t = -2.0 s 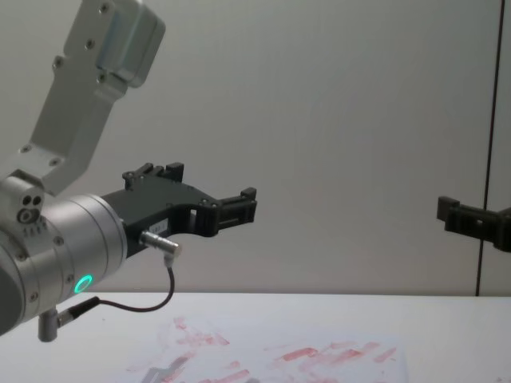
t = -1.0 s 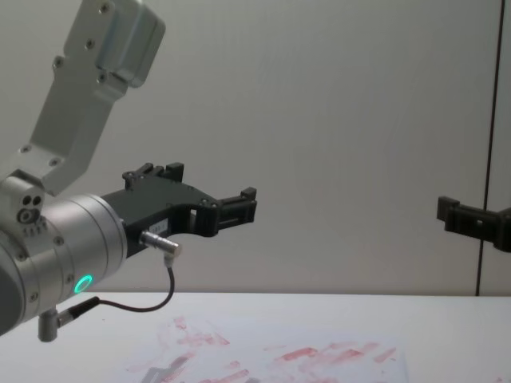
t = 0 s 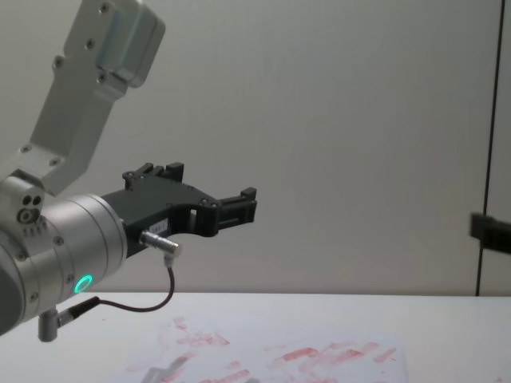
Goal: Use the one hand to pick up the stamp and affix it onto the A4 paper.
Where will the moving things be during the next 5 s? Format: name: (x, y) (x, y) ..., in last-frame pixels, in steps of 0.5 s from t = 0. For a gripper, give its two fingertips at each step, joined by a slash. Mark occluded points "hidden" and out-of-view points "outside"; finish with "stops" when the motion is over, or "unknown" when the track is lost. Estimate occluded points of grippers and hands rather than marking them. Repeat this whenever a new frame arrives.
wooden block stamp: hidden hidden hidden hidden hidden hidden hidden (485, 304) (434, 272) (395, 319) (372, 364)
right gripper: (476, 225)/(509, 201) outside outside outside outside outside outside (476, 303)/(501, 296) (425, 270)/(451, 265) (387, 319)/(411, 312) (363, 365)/(388, 360)

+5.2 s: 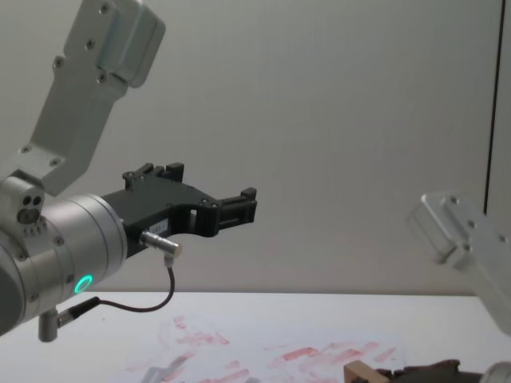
wooden block stamp: (367, 381) (363, 377) (347, 346) (412, 337) (477, 328) (509, 323) hidden hidden hidden hidden hidden
right gripper: (358, 381)/(382, 380) (353, 377)/(378, 376) (339, 349)/(363, 344) outside outside outside outside outside outside outside outside

